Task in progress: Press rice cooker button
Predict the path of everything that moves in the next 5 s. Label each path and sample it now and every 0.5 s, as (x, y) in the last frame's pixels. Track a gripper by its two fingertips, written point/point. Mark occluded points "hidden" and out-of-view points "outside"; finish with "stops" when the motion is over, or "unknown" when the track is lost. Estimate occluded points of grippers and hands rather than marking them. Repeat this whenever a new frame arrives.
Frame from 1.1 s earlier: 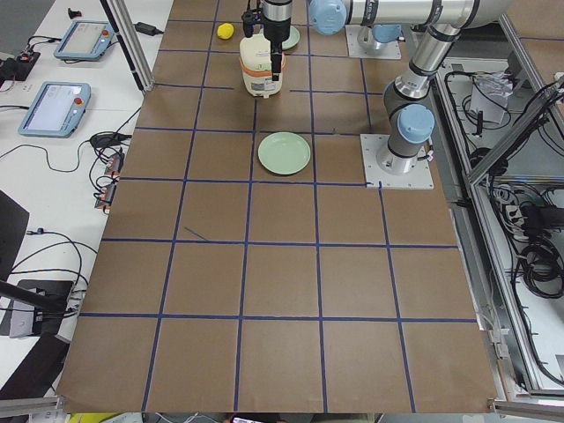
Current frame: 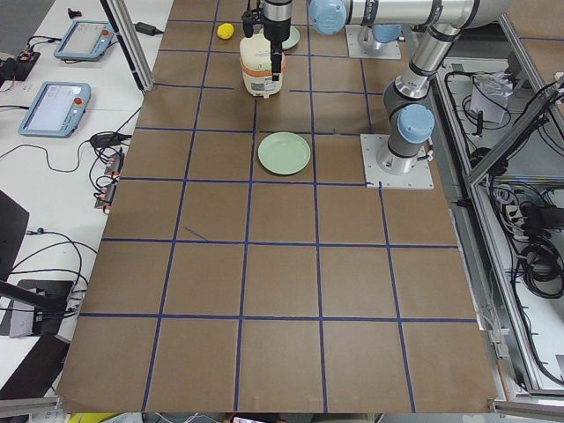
left gripper: (268, 24)/(268, 21) (268, 24)/(268, 22) (268, 24)/(268, 23) (268, 28)/(268, 27) (268, 32)/(268, 32) (268, 36)/(268, 35) (268, 40)/(268, 39) (268, 42)/(268, 41) stops

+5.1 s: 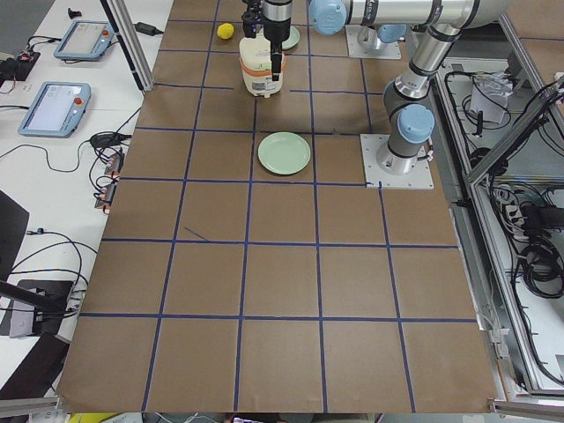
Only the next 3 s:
left gripper: (268, 47)/(268, 46) (268, 43)/(268, 42) (268, 38)/(268, 38) (268, 33)/(268, 32) (268, 29)/(268, 28) (268, 25)/(268, 24) (268, 23)/(268, 23)

